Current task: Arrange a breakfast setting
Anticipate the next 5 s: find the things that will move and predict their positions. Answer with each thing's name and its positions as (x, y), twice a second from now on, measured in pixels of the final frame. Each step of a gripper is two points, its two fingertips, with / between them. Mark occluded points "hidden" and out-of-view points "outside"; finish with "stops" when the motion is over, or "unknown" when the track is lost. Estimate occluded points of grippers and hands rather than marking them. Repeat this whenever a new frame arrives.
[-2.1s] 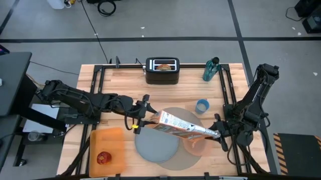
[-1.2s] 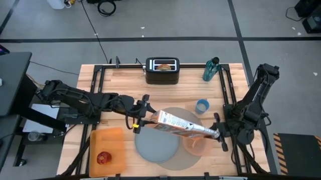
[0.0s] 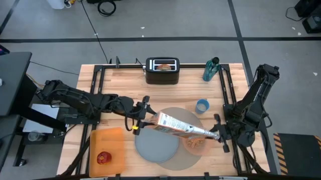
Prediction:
robot's left gripper: (159, 116)/(157, 124) (159, 116)/(157, 124) (159, 116)/(157, 124) (159, 115)/(157, 123) (159, 115)/(157, 123) (159, 116)/(157, 124) (159, 114)/(157, 122) (161, 113)/(159, 121) (166, 112)/(163, 120) (166, 115)/(162, 124) (166, 117)/(164, 124)
robot's right gripper: (205, 137)/(204, 134) (205, 136)/(204, 133) (204, 134)/(204, 131) (204, 132)/(204, 129) (203, 130)/(203, 129) (202, 131)/(202, 131) (202, 129)/(202, 129) (205, 133)/(205, 132) (205, 135)/(205, 134) (207, 136)/(207, 136) (207, 138)/(207, 138)

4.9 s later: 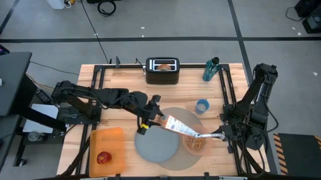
robot's right gripper: (207, 135)/(207, 135) (207, 134)/(206, 134) (207, 134)/(206, 134) (206, 133)/(206, 133) (206, 133)/(206, 133) (205, 135)/(205, 135) (206, 135)/(205, 135) (207, 136)/(207, 135) (210, 142)/(208, 135) (210, 141)/(209, 135) (210, 140)/(209, 133)

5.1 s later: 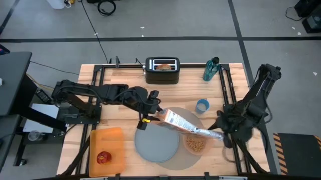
orange cereal bag: (186, 127) (186, 127) (185, 127) (185, 127) (184, 126) (184, 126) (183, 125) (182, 125) (181, 125) (180, 123) (180, 121)
robot's left gripper: (165, 114)/(163, 120) (165, 114)/(163, 120) (162, 114)/(160, 120) (163, 112)/(161, 118) (163, 112)/(161, 118) (163, 112)/(161, 119) (162, 112)/(160, 119) (157, 115)/(156, 121) (154, 116)/(153, 122) (153, 117)/(152, 123) (149, 116)/(148, 121)
robot's right gripper: (209, 137)/(208, 130) (208, 138)/(207, 131) (208, 137)/(206, 130) (207, 136)/(205, 129) (207, 136)/(205, 129) (207, 136)/(205, 129) (207, 134)/(206, 128) (207, 135)/(206, 128) (204, 132)/(203, 126) (201, 123)/(201, 118) (196, 117)/(196, 117)

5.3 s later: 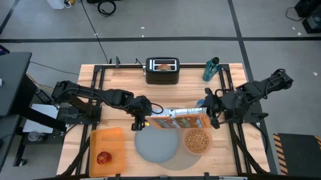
orange cereal bag: (179, 119) (177, 120) (175, 117) (173, 115) (173, 114) (173, 113) (178, 106) (174, 98) (148, 85) (127, 75) (114, 69)
blue-gray plate: (157, 141) (157, 141) (157, 141) (157, 141) (158, 139) (158, 136) stops
robot's left gripper: (148, 115)/(147, 121) (143, 107)/(143, 115) (164, 107)/(163, 118) (176, 101)/(175, 113) (174, 104)/(174, 114) (174, 108)/(174, 110) (171, 108)/(171, 109) (161, 100)/(161, 100) (134, 83)/(134, 83) (119, 80)/(119, 80) (110, 77)/(110, 77)
robot's right gripper: (194, 113)/(194, 112) (193, 112)/(193, 112) (188, 109)/(188, 109) (186, 107)/(186, 107) (186, 108)/(186, 107) (186, 112)/(185, 109) (199, 106)/(198, 100) (208, 107)/(207, 101) (205, 113)/(204, 108) (203, 114)/(203, 109) (200, 117)/(200, 112)

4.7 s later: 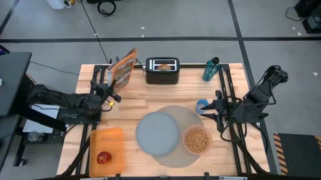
orange cereal bag: (121, 73) (110, 66) (104, 62) (101, 62) (100, 63) (101, 63) (102, 64) (103, 66) stops
robot's left gripper: (116, 80)/(116, 80) (107, 75)/(107, 75) (102, 70)/(102, 70) (99, 70)/(99, 70) (97, 70)/(98, 70) (99, 72)/(102, 72) (98, 70)/(105, 70) (95, 65)/(104, 66) (95, 65)/(104, 67) (86, 56)/(95, 59) (113, 95)/(109, 104)

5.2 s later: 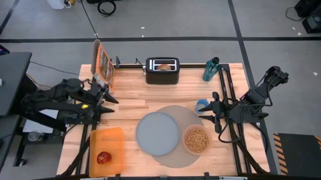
robot's left gripper: (120, 103)/(116, 111) (122, 109)/(119, 116) (123, 108)/(120, 116) (129, 102)/(127, 110) (133, 99)/(132, 107) (134, 99)/(135, 106) stops
robot's right gripper: (199, 117)/(199, 112) (195, 108)/(196, 103) (187, 100)/(189, 96) (180, 88)/(181, 84) (170, 78)/(171, 74) (165, 68)/(166, 64) (164, 65)/(164, 61) (164, 67)/(164, 62) (163, 68)/(163, 63) (164, 68)/(164, 65) (165, 67)/(166, 65)

